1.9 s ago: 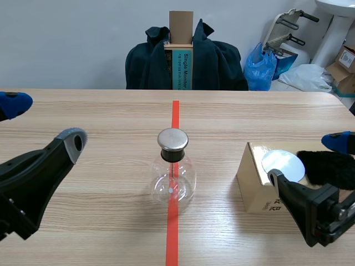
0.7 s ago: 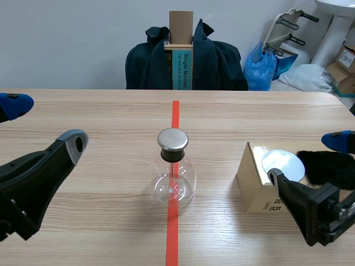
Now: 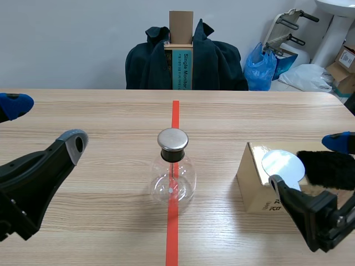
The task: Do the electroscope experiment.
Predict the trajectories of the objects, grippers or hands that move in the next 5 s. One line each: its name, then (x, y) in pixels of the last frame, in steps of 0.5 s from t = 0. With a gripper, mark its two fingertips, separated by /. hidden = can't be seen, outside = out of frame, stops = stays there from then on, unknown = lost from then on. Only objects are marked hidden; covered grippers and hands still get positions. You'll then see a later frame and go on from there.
white plastic paddle with red tape: (287, 174) (287, 174) (287, 174) (287, 174) (287, 174) (287, 174) (285, 168) (340, 64) hidden hidden (277, 3)
robot's left gripper: (28, 104)/(76, 132) (28, 104)/(76, 132) (28, 104)/(76, 132) (28, 104)/(76, 132) (28, 104)/(76, 132) (28, 104)/(76, 132) (28, 104)/(76, 132) (28, 104)/(76, 132) (32, 108)/(81, 141) (83, 168)/(83, 168) (124, 175)/(124, 175)
robot's right gripper: (276, 178)/(325, 143) (314, 226)/(328, 155) (325, 242)/(330, 190) (289, 214)/(300, 169) (293, 216)/(305, 171) (298, 208)/(301, 197) (301, 192)/(301, 191) (352, 109)/(353, 108) outside outside outside

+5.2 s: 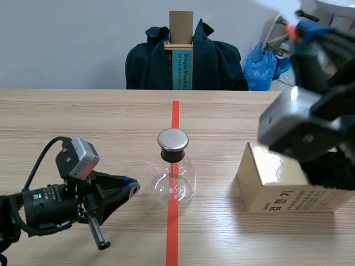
white plastic paddle with red tape: (277, 3) (207, 106) (205, 130) (185, 144) (180, 144) (203, 132) (218, 127) (205, 132) (181, 143) (199, 132) (259, 98)
robot's right gripper: (304, 25)/(305, 24) (227, 128)/(227, 127) (222, 155)/(223, 155) (207, 165)/(207, 164) (203, 166)/(203, 165) (222, 152)/(222, 152) (246, 143)/(246, 143) (221, 153)/(221, 152) (202, 165)/(203, 165) (205, 162)/(205, 162) (245, 151)/(245, 150)

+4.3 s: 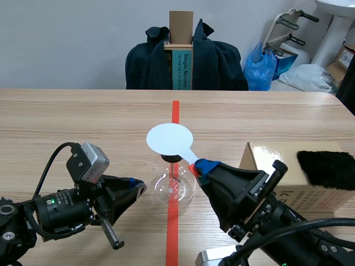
white plastic paddle with red tape: (175, 145) (235, 112) (294, 78) (354, 44) hidden hidden (352, 167) (342, 174) (330, 177) (352, 176) (323, 176)
robot's left gripper: (142, 186)/(142, 186) (142, 186)/(142, 186) (142, 186)/(142, 186) (125, 190)/(125, 190) (57, 201)/(60, 207) (44, 165)/(74, 214) stops
robot's right gripper: (200, 167)/(200, 167) (228, 149)/(229, 148) (284, 146)/(285, 145) outside outside outside outside outside (352, 203)/(352, 203) outside (336, 206)/(337, 206)

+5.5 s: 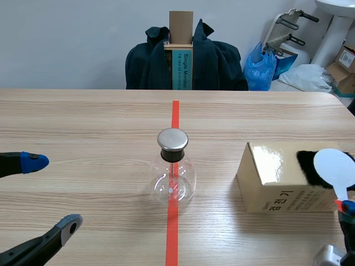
white plastic paddle with red tape: (337, 176) (339, 173) (339, 173) (345, 173) hidden hidden hidden hidden (226, 106) (222, 112) (213, 121)
robot's left gripper: (44, 165)/(75, 213) (44, 165)/(75, 213) (44, 165)/(75, 213) (44, 165)/(75, 213) (44, 165)/(75, 213) (51, 179)/(72, 213) (119, 190)/(119, 190) (131, 190)/(131, 190) (131, 190)/(131, 190) (134, 189)/(134, 189) (134, 189)/(134, 189)
robot's right gripper: (345, 207)/(346, 206) (349, 202)/(350, 202) (347, 202)/(348, 201) outside outside outside outside outside (248, 94)/(249, 93) (242, 135)/(242, 135) (223, 139)/(224, 138)

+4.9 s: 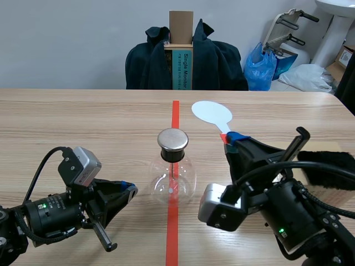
white plastic paddle with red tape: (216, 119) (199, 126) (183, 134) (188, 133) (227, 120) (203, 127) (179, 135) (186, 131) (214, 123) (233, 119) (200, 127)
robot's right gripper: (230, 138)/(230, 137) (205, 147)/(206, 146) (193, 158)/(193, 157) (201, 152)/(202, 152) (238, 137)/(238, 136) (228, 140)/(228, 139) (198, 155)/(198, 154) (194, 157)/(194, 157) (229, 140)/(229, 139) (250, 135)/(250, 134) (212, 147)/(212, 146)

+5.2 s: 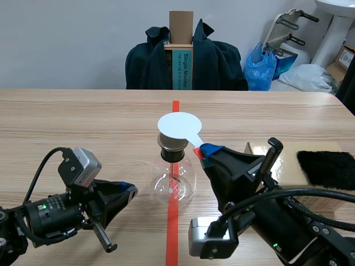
white plastic paddle with red tape: (184, 132) (178, 135) (178, 135) (183, 132) (224, 127) (256, 125) (199, 136) (183, 144) (209, 133) (235, 122) (225, 124)
robot's right gripper: (203, 151)/(203, 150) (198, 155)/(198, 154) (198, 155)/(198, 154) (203, 152)/(203, 151) (238, 146)/(238, 145) (263, 141)/(263, 141) (215, 156)/(215, 155) (203, 165)/(203, 164) (206, 160)/(206, 160) (248, 141)/(248, 140) (236, 144)/(236, 143)

